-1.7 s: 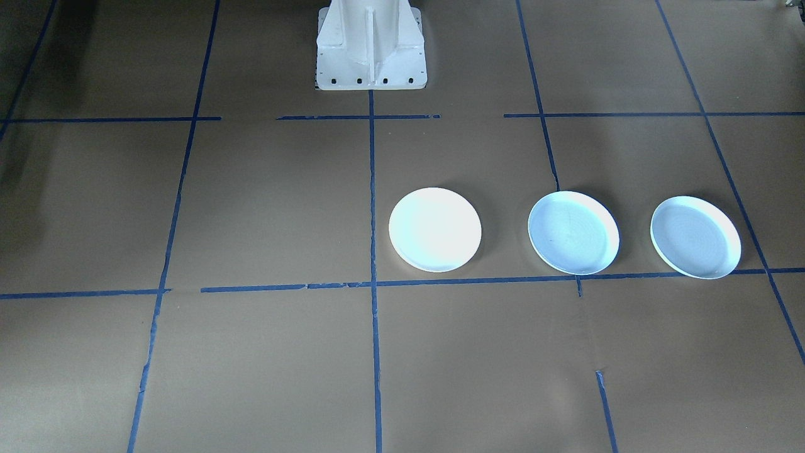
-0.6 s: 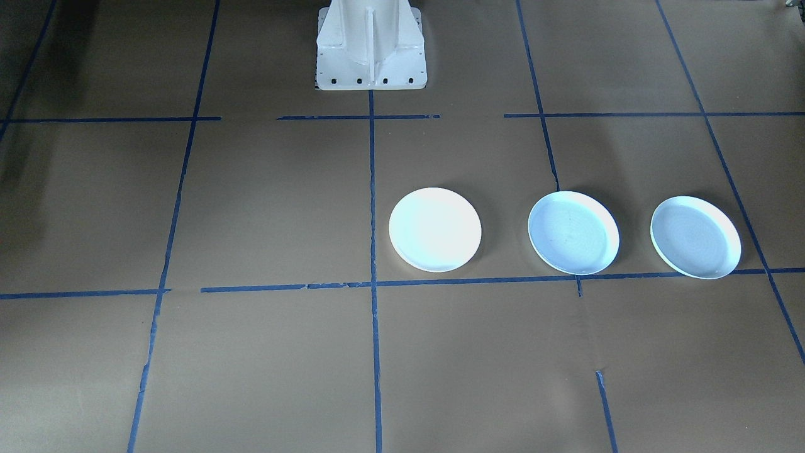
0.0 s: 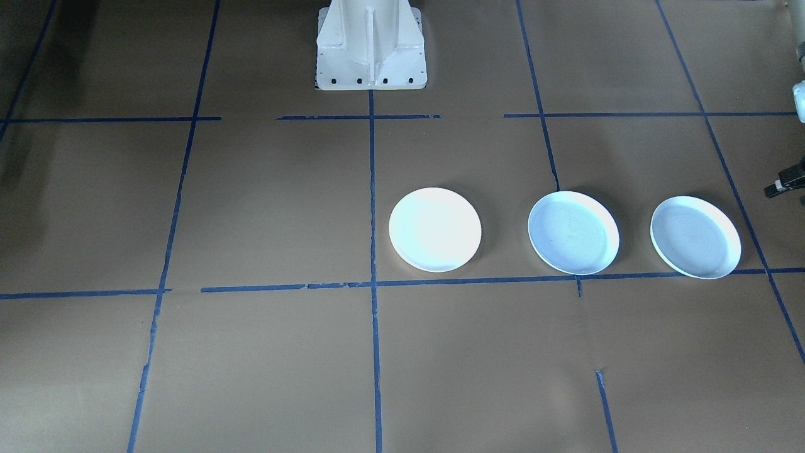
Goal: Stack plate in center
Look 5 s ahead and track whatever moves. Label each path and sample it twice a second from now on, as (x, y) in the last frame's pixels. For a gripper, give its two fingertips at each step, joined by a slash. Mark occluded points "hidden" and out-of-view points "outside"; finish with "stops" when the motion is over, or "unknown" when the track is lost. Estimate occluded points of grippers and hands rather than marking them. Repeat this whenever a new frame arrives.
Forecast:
light blue plate: (696, 237) (696, 237) (696, 237) (696, 237) (699, 238) (701, 239) (691, 230) (671, 220) (638, 221) (605, 223) (590, 226)
black robot gripper: (765, 193)/(770, 195) (744, 206)/(751, 209) (723, 220)/(732, 223) (709, 232)/(719, 234) (721, 233)/(728, 236) (732, 235)/(738, 237) (727, 229)/(732, 231) (708, 222)/(712, 225) (674, 224)/(679, 227) (641, 226)/(645, 229) (625, 229)/(629, 231)

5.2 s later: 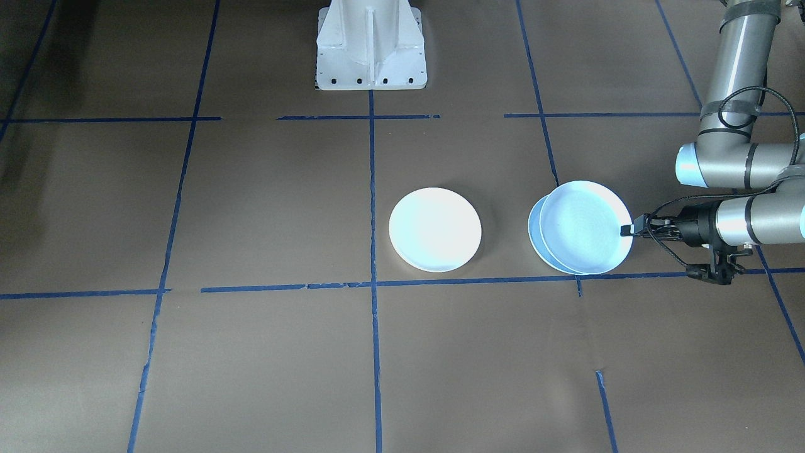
black robot gripper: (621, 230)/(625, 232) (616, 229)/(620, 231) (610, 228)/(615, 231) (605, 231)/(611, 233) (601, 237)/(609, 238) (559, 230)/(564, 234) (507, 221)/(509, 228) (474, 218)/(479, 225) (456, 221)/(470, 225) (456, 222)/(469, 225) (473, 225)/(484, 228)

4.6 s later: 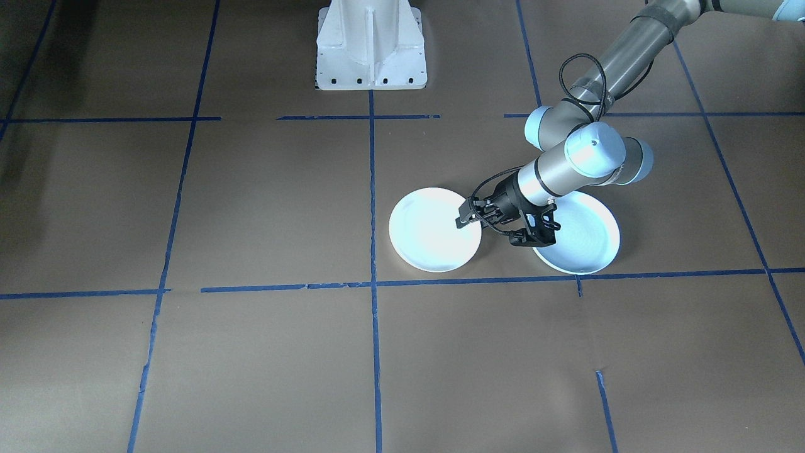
white plate: (435, 229) (450, 234) (464, 238) (489, 239) (525, 237) (561, 235) (583, 234) (583, 233) (581, 232) (577, 232) (574, 232)
black robot gripper: (457, 223)/(469, 225) (479, 226)/(488, 229) (500, 229)/(507, 232) (529, 229)/(534, 233) (563, 226)/(568, 230) (598, 223)/(603, 227) (619, 221)/(624, 225) (619, 220)/(625, 224) (631, 220)/(640, 223) (649, 219)/(661, 222) (667, 218)/(681, 220)

